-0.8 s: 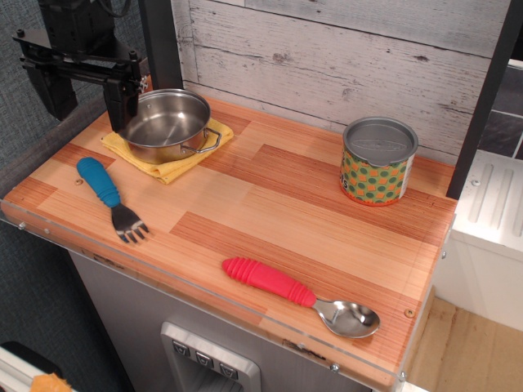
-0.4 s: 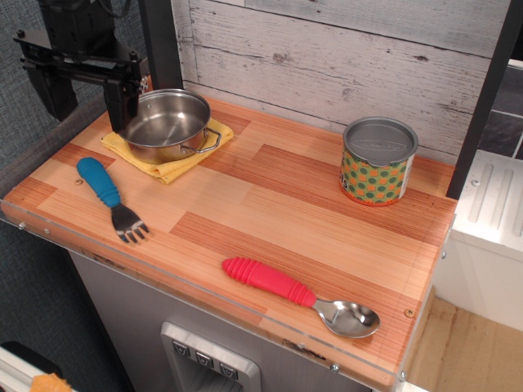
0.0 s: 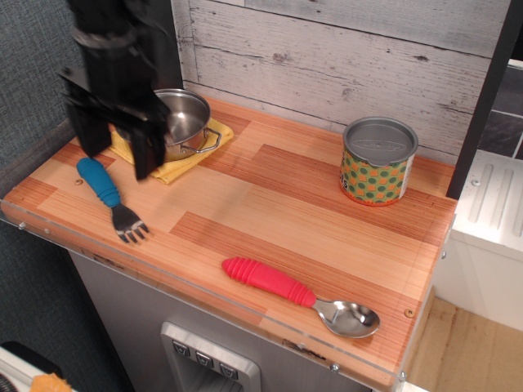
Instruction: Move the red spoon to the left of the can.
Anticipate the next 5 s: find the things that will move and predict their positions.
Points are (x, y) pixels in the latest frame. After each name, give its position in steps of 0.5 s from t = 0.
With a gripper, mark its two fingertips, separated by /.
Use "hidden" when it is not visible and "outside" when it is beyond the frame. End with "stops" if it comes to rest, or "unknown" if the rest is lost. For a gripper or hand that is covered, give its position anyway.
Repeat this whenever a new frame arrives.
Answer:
red-handled spoon: (301, 296) (301, 296) (301, 296) (301, 296) (293, 285) (273, 256) (253, 228) (244, 202) (241, 179) (257, 170) (277, 170)
black robot gripper: (92, 156)/(143, 179) (174, 187)/(185, 224) (234, 218)/(220, 264) (262, 249)/(243, 294) (270, 261)/(253, 303) (247, 247)/(243, 279) (224, 233)/(233, 255) (214, 216)/(235, 231) (214, 196)/(243, 207) (232, 187)/(264, 196) (253, 187)/(284, 195)

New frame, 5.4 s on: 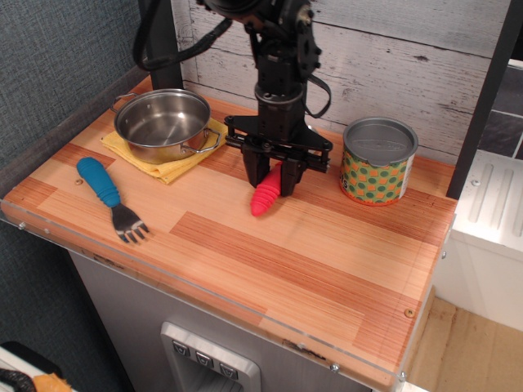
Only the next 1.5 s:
black robot gripper: (256, 186)/(287, 195) (241, 178)/(289, 192) (213, 157)/(267, 174) (190, 140)/(249, 159)

